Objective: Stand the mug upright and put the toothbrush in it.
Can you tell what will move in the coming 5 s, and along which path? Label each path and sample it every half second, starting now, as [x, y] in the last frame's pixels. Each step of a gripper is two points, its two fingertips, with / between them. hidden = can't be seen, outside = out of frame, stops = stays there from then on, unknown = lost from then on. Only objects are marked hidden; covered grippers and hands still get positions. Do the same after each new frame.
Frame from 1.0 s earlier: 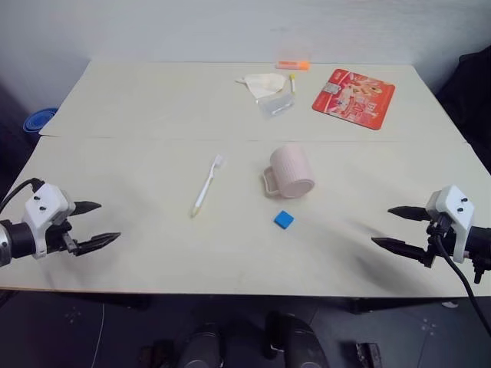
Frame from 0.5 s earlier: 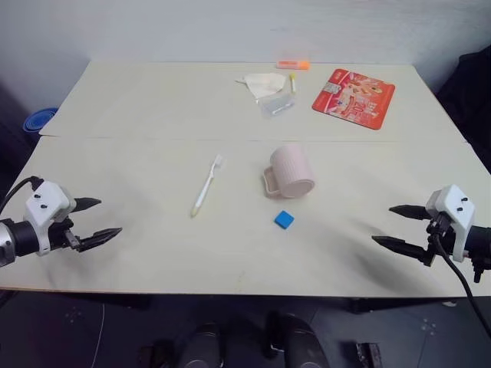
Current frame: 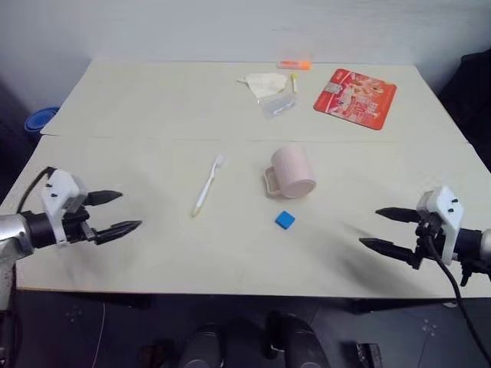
blue block: [284, 219] [284, 219] [281, 219] [311, 218] [419, 212] hidden [415, 216] [412, 214] stops
pink mug: [290, 171] [290, 171] [286, 170] [289, 171] [284, 170] [279, 170] hidden [294, 163] [297, 163] [270, 153] [257, 163]
white toothbrush: [207, 185] [207, 185] [204, 185] [206, 185] [202, 186] [198, 186] [198, 186] [197, 186] stops
left gripper: [123, 194]/[143, 222] [201, 208]/[204, 251] [211, 206]/[212, 250] [221, 201]/[222, 245] [237, 189]/[237, 233] [215, 179]/[221, 220] [187, 177]/[199, 215] [184, 180]/[197, 218] [189, 177]/[201, 216] [189, 176]/[202, 214] [187, 164]/[199, 204]
right gripper: [374, 212]/[358, 239] [287, 202]/[266, 225] [284, 206]/[265, 224] [313, 210]/[300, 219] [401, 196]/[387, 205] [321, 166]/[302, 178] [264, 164]/[250, 179] [261, 173]/[253, 183] [271, 170]/[265, 178] [259, 159]/[252, 167] [236, 165]/[229, 167]

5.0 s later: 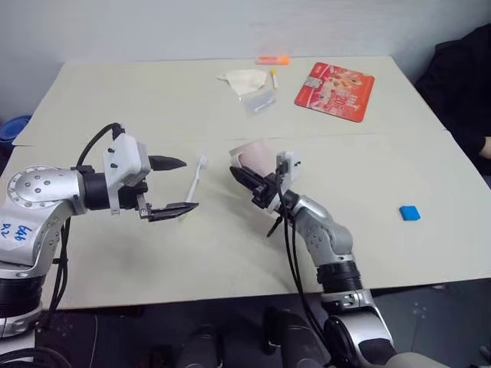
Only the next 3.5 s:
blue block: [411, 214] [411, 214] [411, 214] hidden hidden hidden [427, 223] [424, 221]
pink mug: [257, 163] [265, 175] [264, 179] [278, 179] [281, 178] stops
white toothbrush: [194, 186] [196, 187] [196, 187] [203, 186] [203, 185] [204, 183] [221, 117] [311, 77]
left gripper: [187, 164]/[199, 204] [192, 166]/[201, 206] [194, 166]/[205, 201] [155, 136]/[182, 154] [181, 156]/[198, 165] [209, 172]/[215, 174] [229, 105]/[232, 107] [316, 67]/[322, 70]
right gripper: [236, 165]/[229, 167] [239, 184]/[226, 195] [268, 198]/[249, 219] [298, 192]/[282, 223] [306, 173]/[291, 212] [315, 156]/[297, 196] [328, 156]/[307, 193] [336, 143]/[309, 175]

